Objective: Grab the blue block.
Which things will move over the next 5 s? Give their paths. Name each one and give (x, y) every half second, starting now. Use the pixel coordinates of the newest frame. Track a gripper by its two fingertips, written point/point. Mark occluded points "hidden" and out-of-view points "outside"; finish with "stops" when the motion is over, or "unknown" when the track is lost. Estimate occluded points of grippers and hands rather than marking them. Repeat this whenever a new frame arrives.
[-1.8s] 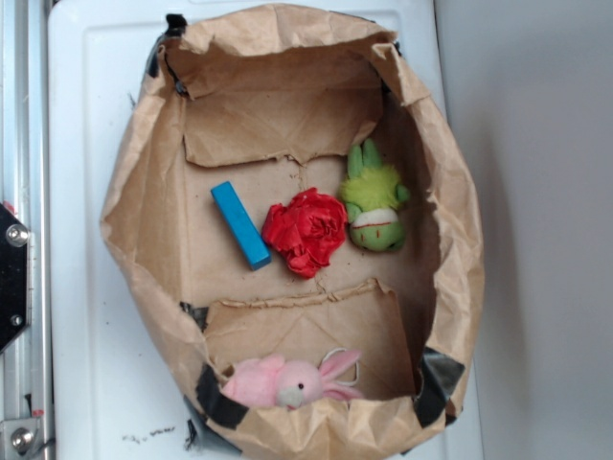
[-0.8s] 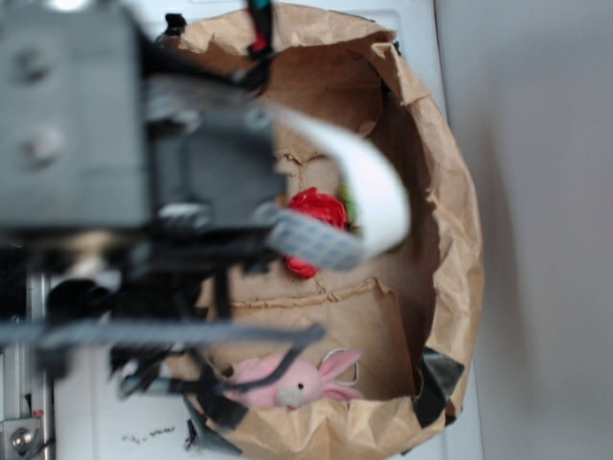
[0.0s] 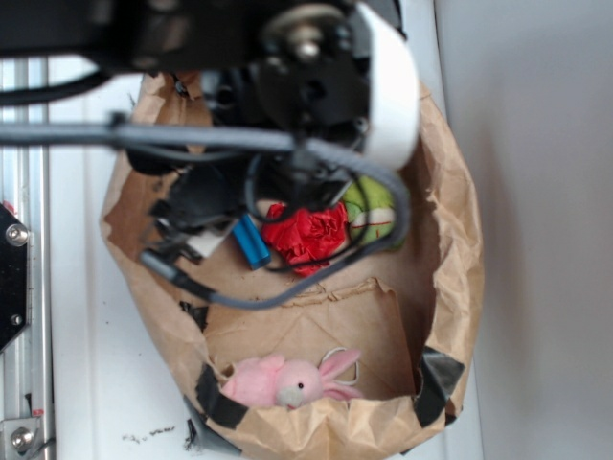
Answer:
blue block: (240, 226) (240, 226) (240, 226) (240, 226) (240, 226) (240, 226) (239, 227) (237, 227) (235, 228) (231, 230) (229, 231)
black robot gripper: (211, 241)/(333, 188) (230, 241)/(338, 188) (218, 244)/(309, 192) (207, 246)/(306, 196) (196, 247)/(303, 200) (192, 250)/(301, 204) (193, 255)/(299, 209) (192, 256)/(297, 209) (190, 257)/(294, 208) (186, 256)/(287, 205) (179, 255)/(279, 197)

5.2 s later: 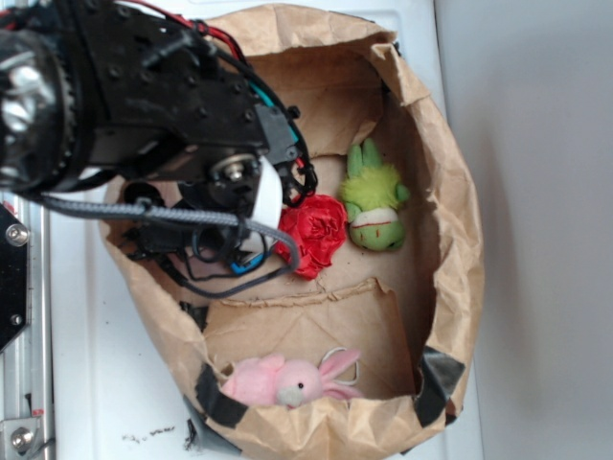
black robot gripper: (174, 255)/(277, 193) (173, 256)/(277, 191) (172, 257)/(277, 190) (180, 248)/(282, 183) (187, 239)/(287, 177) (190, 235)/(290, 174) (192, 235)/(290, 173) (189, 248)/(284, 177) (187, 262)/(278, 180) (197, 270)/(279, 191) (204, 266)/(275, 196)

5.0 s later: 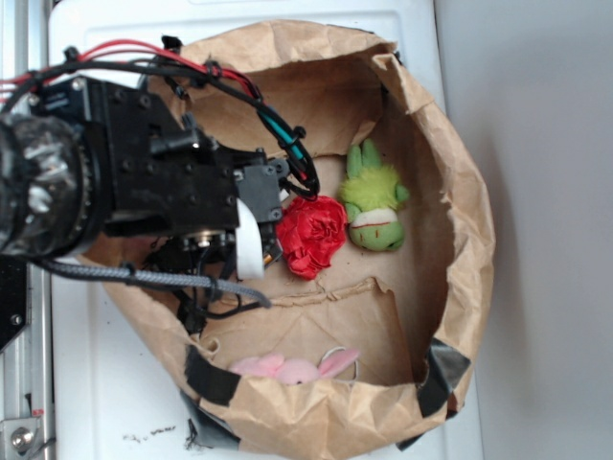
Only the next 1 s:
red fabric flower: (306, 233) (327, 214) (329, 206)
black robot gripper: (204, 266)/(275, 196) (234, 227)/(281, 177) (250, 185)/(280, 124)

